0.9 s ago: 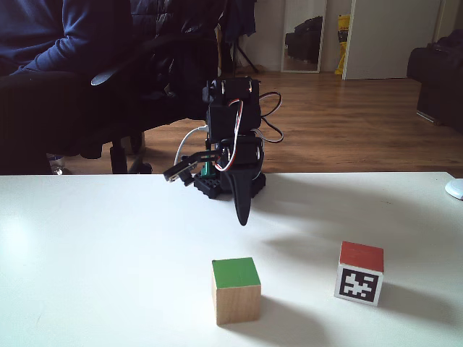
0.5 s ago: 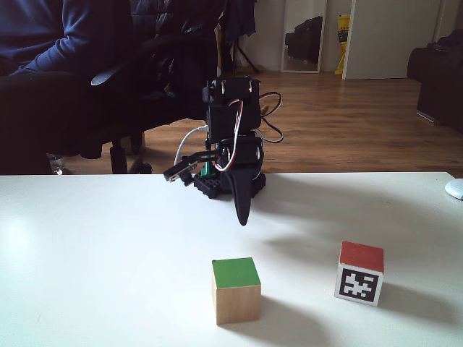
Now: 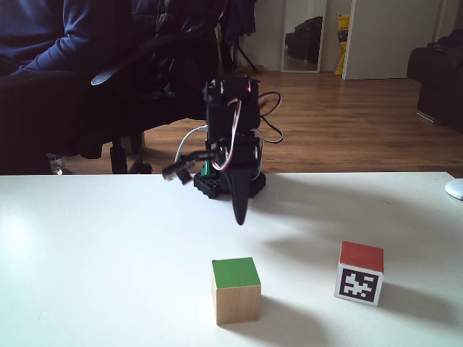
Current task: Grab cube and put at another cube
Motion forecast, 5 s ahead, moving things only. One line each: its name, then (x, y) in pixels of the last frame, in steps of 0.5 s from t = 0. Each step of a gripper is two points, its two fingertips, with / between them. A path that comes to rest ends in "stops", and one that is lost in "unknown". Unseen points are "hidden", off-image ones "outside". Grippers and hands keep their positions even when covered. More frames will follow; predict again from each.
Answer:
wooden cube with green top: (237, 291) (237, 291) (237, 291) (237, 291) (242, 283) (254, 263) (266, 243) (310, 215) (345, 214) (354, 225) (359, 230)
black robot gripper: (241, 224)/(239, 220) (237, 195)/(234, 192) (254, 212)/(233, 205) (250, 258)/(228, 236) (251, 283)/(230, 253) (264, 267)/(243, 242) (277, 251)/(256, 231) (327, 222)/(297, 208) (365, 221)/(330, 207) (377, 233)/(338, 217) (386, 239)/(341, 221)

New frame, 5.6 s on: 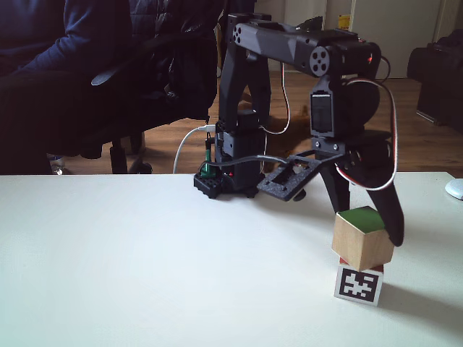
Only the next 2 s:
black robot gripper: (397, 246)/(346, 226) (307, 184)/(292, 176) (262, 212)/(258, 208) (242, 224)/(241, 220) (238, 224)/(237, 220)

